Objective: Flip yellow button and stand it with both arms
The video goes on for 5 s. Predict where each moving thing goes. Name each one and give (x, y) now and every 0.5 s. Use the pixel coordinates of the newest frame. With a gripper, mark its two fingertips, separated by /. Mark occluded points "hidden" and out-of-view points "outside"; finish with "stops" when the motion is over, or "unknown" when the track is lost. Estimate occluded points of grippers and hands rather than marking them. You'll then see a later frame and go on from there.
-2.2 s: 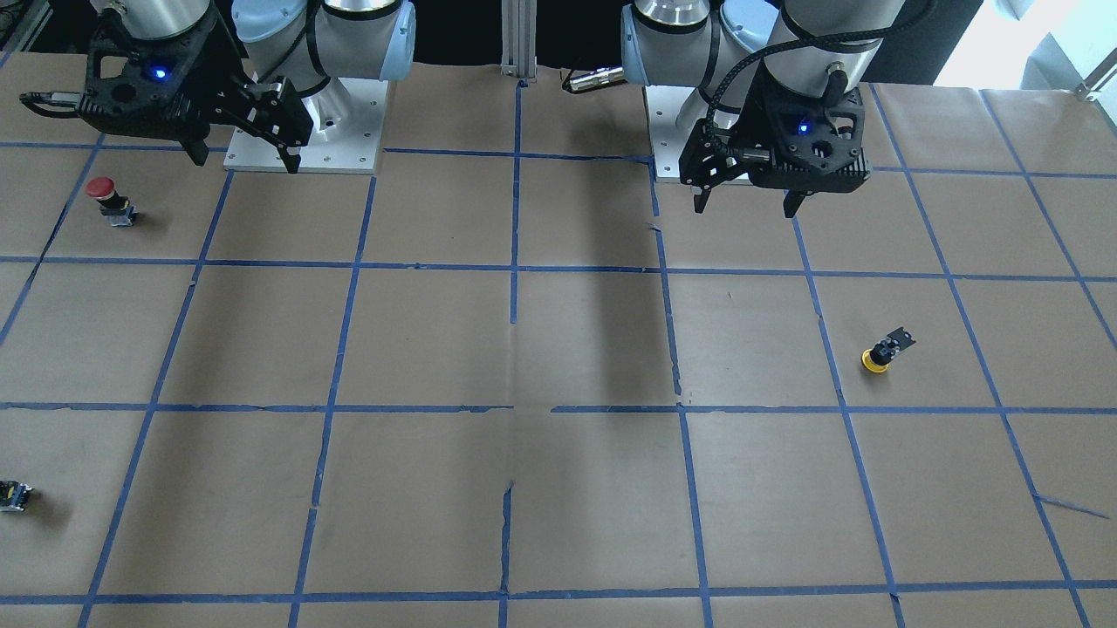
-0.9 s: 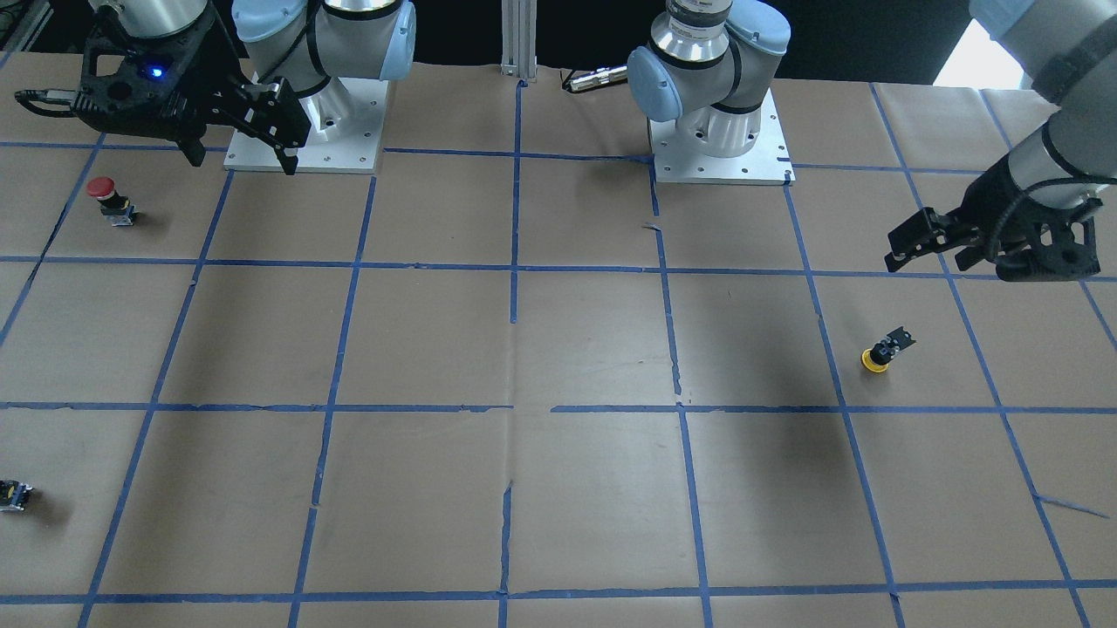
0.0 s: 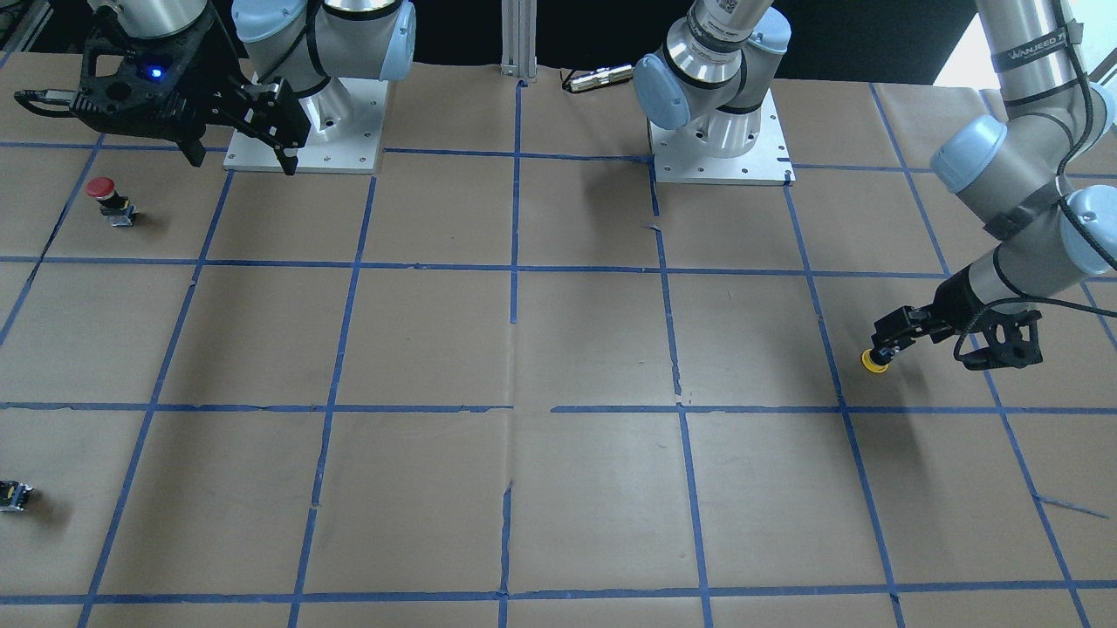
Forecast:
yellow push button: (888, 349) (881, 344) (845, 333) (725, 305) (605, 276) (505, 243) (444, 202) (383, 161) (341, 135) (333, 131) (334, 129)
robot's left gripper: (930, 335)/(877, 341) (916, 340)/(879, 345) (882, 332)/(861, 333) (770, 326)/(757, 323) (637, 293)/(631, 284) (490, 237)/(489, 220) (419, 190)/(425, 165) (384, 161)/(392, 130) (350, 156)/(358, 123) stops
robot's right gripper: (289, 169)/(205, 161) (290, 169)/(206, 161) (289, 170)/(205, 162) (283, 182)/(201, 173) (283, 208)/(218, 188) (292, 213)/(253, 191) (290, 201)/(273, 178) (305, 192)/(302, 163) (312, 178)/(311, 147) (292, 165)/(289, 133) (292, 137)/(289, 106)

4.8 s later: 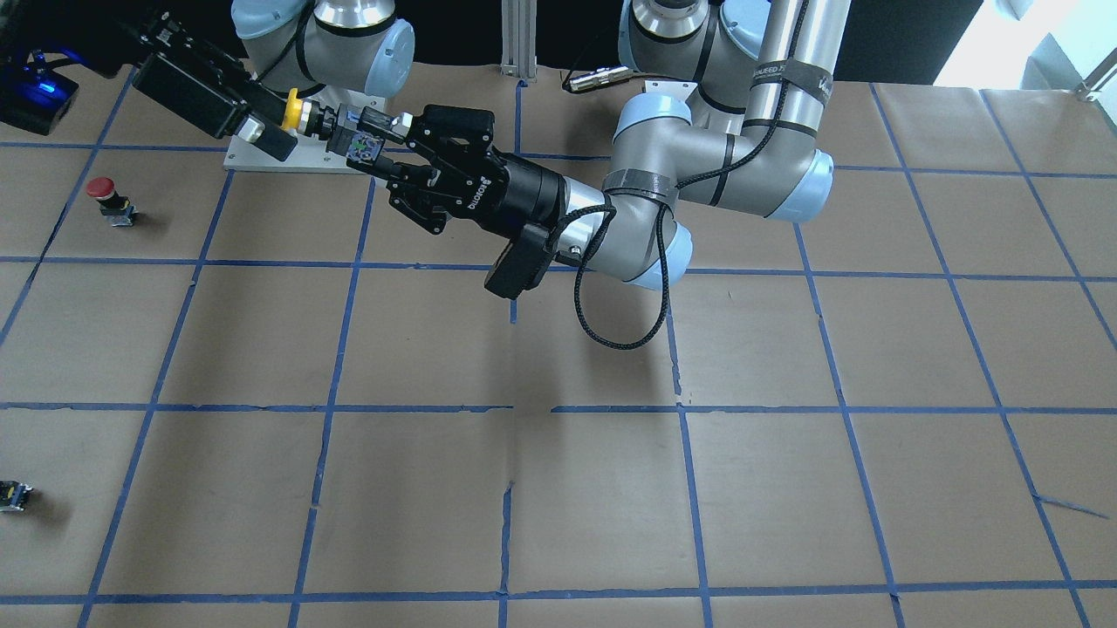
yellow push button: (333, 129) (334, 128) (335, 127) (334, 127) (309, 135) (276, 147) (200, 184) (133, 221) (87, 256) (53, 285) (49, 299)
robot's left gripper: (345, 150)/(355, 117) (345, 149)/(355, 117) (346, 149)/(356, 116) (346, 150)/(358, 111) (379, 188)/(375, 117) (438, 232)/(386, 163) (566, 219)/(487, 179) (714, 237)/(631, 232) (762, 226)/(679, 225) (786, 246)/(701, 247) (787, 253)/(700, 253)
robot's right gripper: (291, 149)/(287, 117) (296, 133)/(292, 103) (307, 130)/(305, 116) (307, 131)/(304, 117) (302, 134)/(300, 120) (245, 149)/(241, 136) (161, 189)/(147, 177) (121, 228)/(104, 214) (84, 264)/(59, 258) (49, 283)/(17, 293) (48, 286)/(18, 305)

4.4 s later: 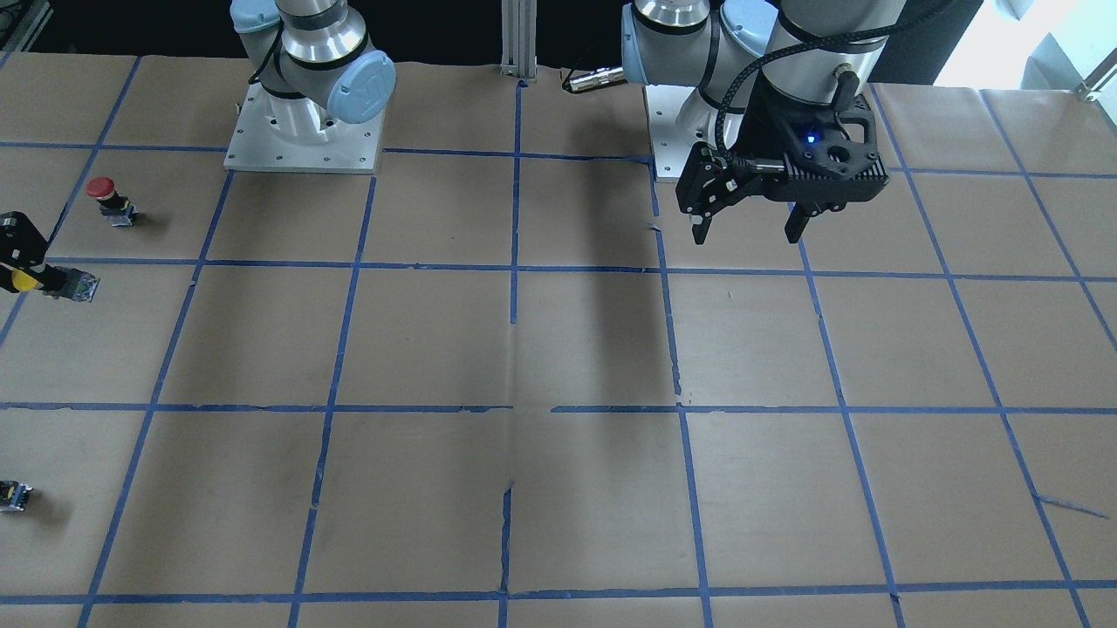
yellow push button: (54, 281) (50, 295) (46, 308) (43, 321) (49, 322) (56, 324) (61, 325) stops
robot's right gripper: (57, 280)/(27, 285) (47, 285)/(15, 302) (51, 301)/(25, 323) (53, 308)/(31, 332) (52, 311)/(35, 334) (56, 310)/(40, 333) (69, 301)/(45, 337) (59, 281)/(13, 334) (79, 253)/(16, 301) (152, 235)/(79, 278) (228, 232)/(148, 262)

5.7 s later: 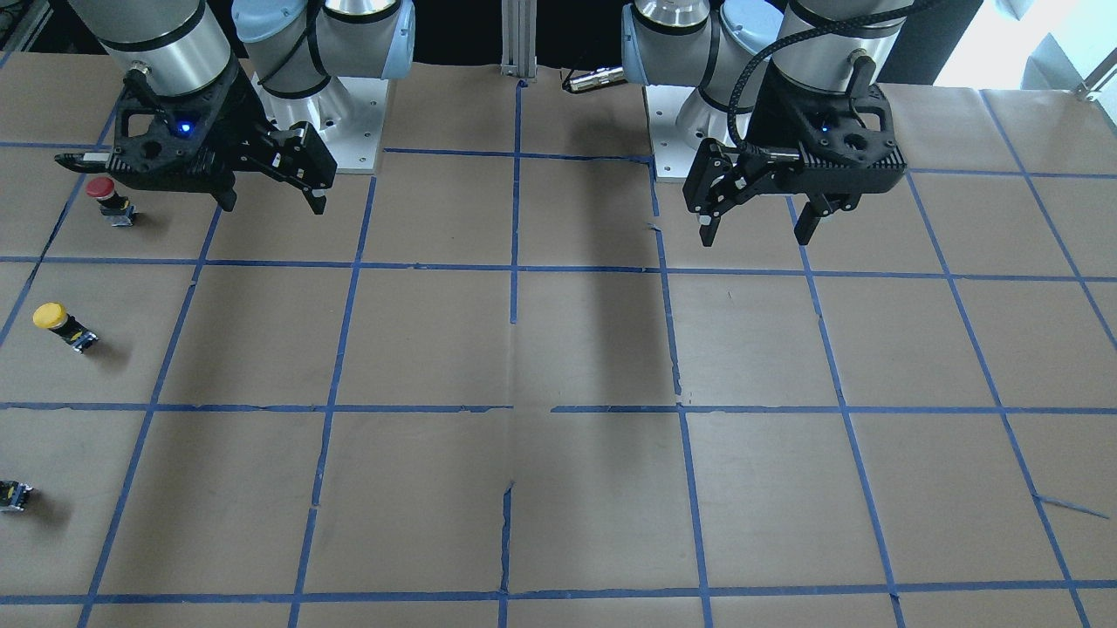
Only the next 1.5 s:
robot's right gripper: (316, 207)/(235, 204) (301, 180)/(219, 168) (297, 174)/(215, 159) (299, 172)/(218, 158)

